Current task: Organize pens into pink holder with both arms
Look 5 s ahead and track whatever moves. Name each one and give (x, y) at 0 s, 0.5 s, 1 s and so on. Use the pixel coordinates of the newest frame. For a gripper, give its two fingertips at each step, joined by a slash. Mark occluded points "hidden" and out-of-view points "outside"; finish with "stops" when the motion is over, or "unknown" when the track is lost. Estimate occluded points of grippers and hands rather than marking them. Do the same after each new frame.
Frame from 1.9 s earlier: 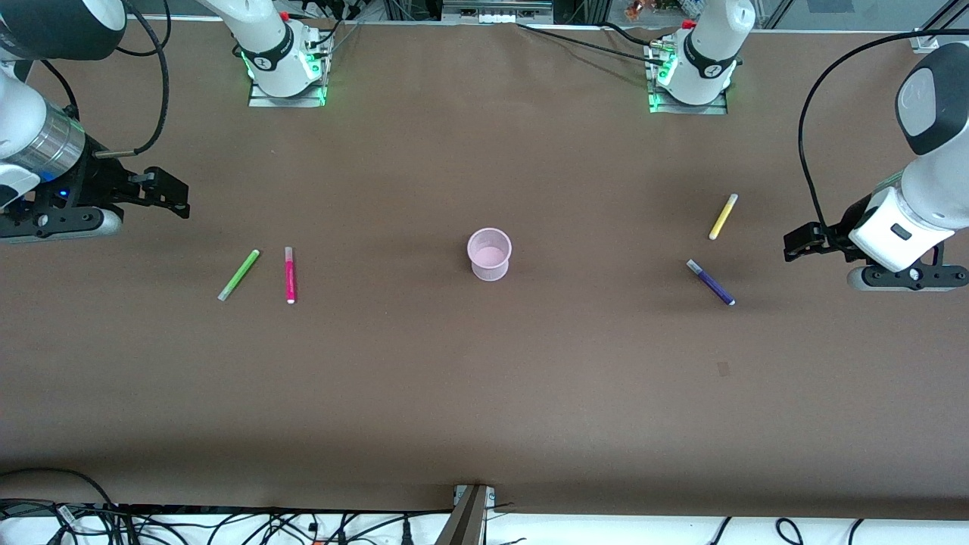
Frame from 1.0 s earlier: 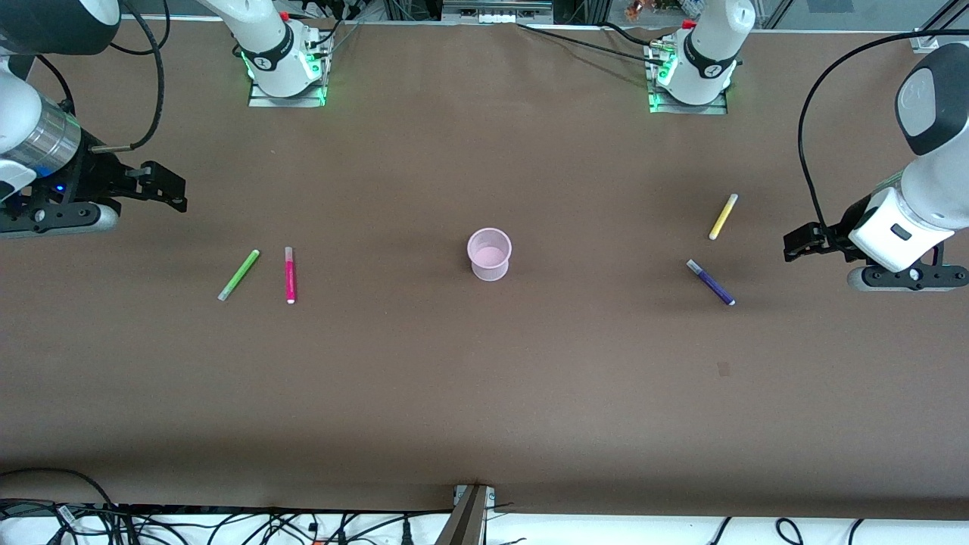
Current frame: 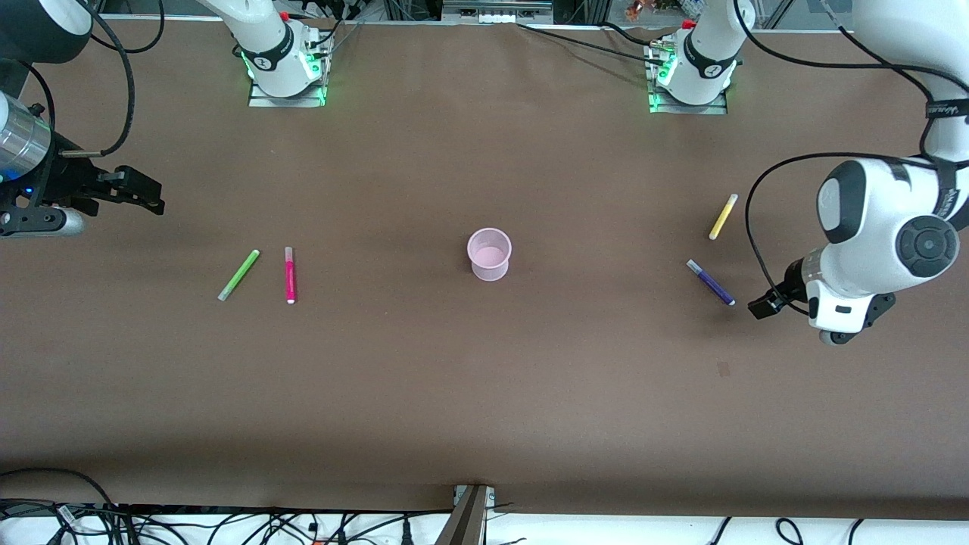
blue pen: (710, 282) (710, 282) (710, 282) (710, 282) (710, 282) (710, 282) (708, 285) (705, 289) (678, 290) (633, 289) (573, 282)
robot's left gripper: (752, 307)/(786, 280) (733, 321)/(758, 290) (724, 321)/(747, 291) (717, 318)/(739, 289) (708, 316)/(727, 287) (709, 315)/(727, 287) (711, 310)/(722, 293) (715, 306)/(719, 300) (721, 313)/(727, 307) (646, 309)/(651, 302) (578, 305)/(584, 298)
robot's right gripper: (99, 211)/(160, 210) (101, 211)/(161, 209) (103, 211)/(163, 209) (103, 211)/(163, 209) (103, 211)/(163, 209) (103, 211)/(163, 209) (103, 212)/(163, 210) (102, 212)/(163, 210) (106, 216)/(165, 215) (130, 230)/(186, 226) (198, 262)/(244, 257)

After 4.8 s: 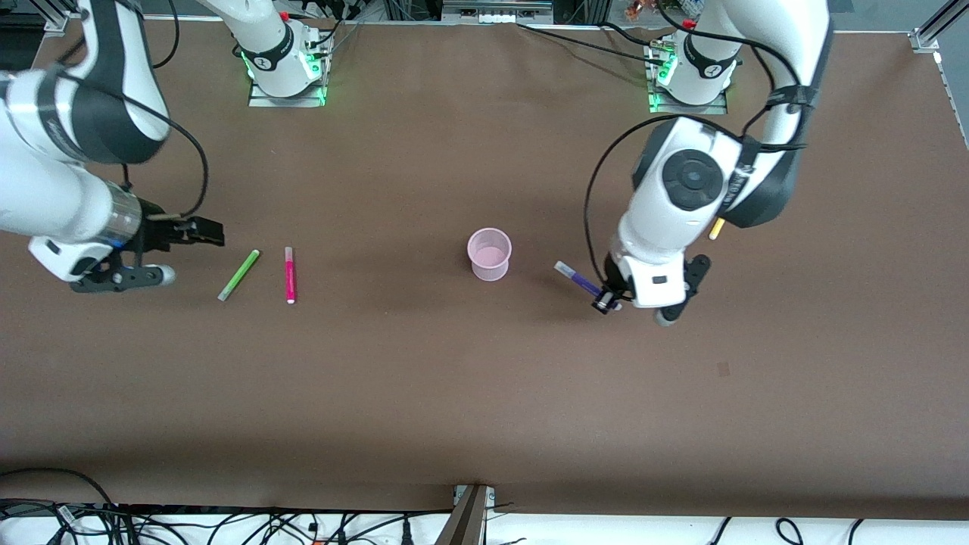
blue pen: (587, 286) (554, 277) (520, 268) (513, 262) (507, 255) (503, 252) (499, 254) stops
pink pen: (289, 276) (289, 276) (289, 276) (289, 276) (289, 276) (289, 276) (290, 276) (290, 277) (303, 277) (367, 261) (437, 262)
robot's left gripper: (600, 304)/(605, 297) (565, 306)/(570, 300) (532, 286)/(538, 280) (525, 274)/(531, 268) (520, 265)/(526, 259) (515, 265)/(521, 260) (513, 267)/(521, 260) (505, 279)/(533, 252) (557, 298)/(594, 264) (659, 309)/(706, 279) (734, 296)/(789, 285)
robot's right gripper: (170, 246)/(220, 241) (231, 273)/(274, 267) (252, 290)/(291, 282) (265, 293)/(298, 287) (270, 284)/(293, 280) (277, 284)/(296, 281) (285, 285)/(299, 283) (287, 286)/(295, 285) (284, 291)/(292, 289) (368, 269)/(376, 267) (441, 268)/(449, 266)

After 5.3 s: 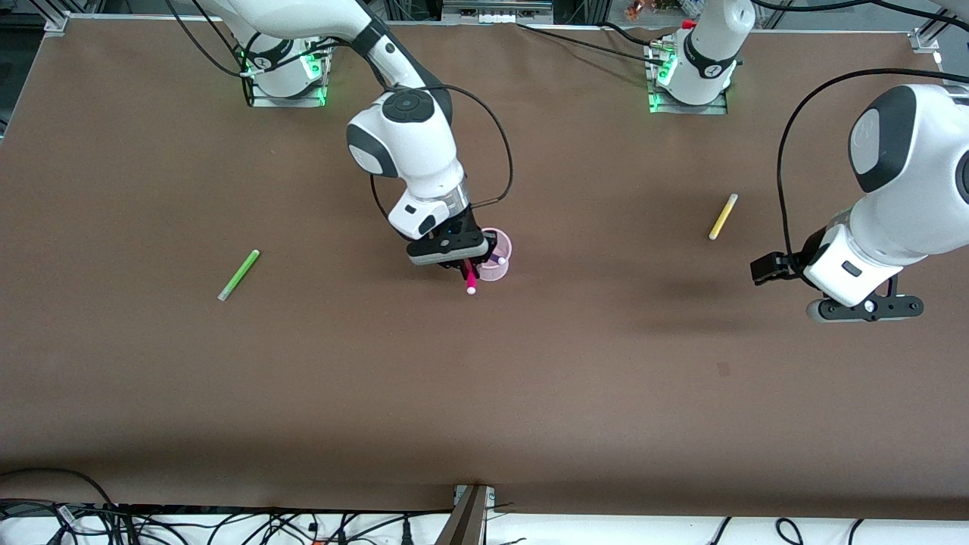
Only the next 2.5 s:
pink pen: (469, 266) (476, 271) (481, 261) (482, 253) stops
robot's left gripper: (755, 281)/(810, 278) (758, 259)/(809, 262) (755, 260)/(806, 265) (754, 263)/(805, 267) (755, 266)/(806, 271) (774, 280)/(829, 285)
robot's right gripper: (467, 276)/(475, 275) (475, 282)/(483, 281) (473, 279)/(494, 278) (444, 275)/(490, 275) (361, 261)/(411, 269) (208, 198)/(263, 203)

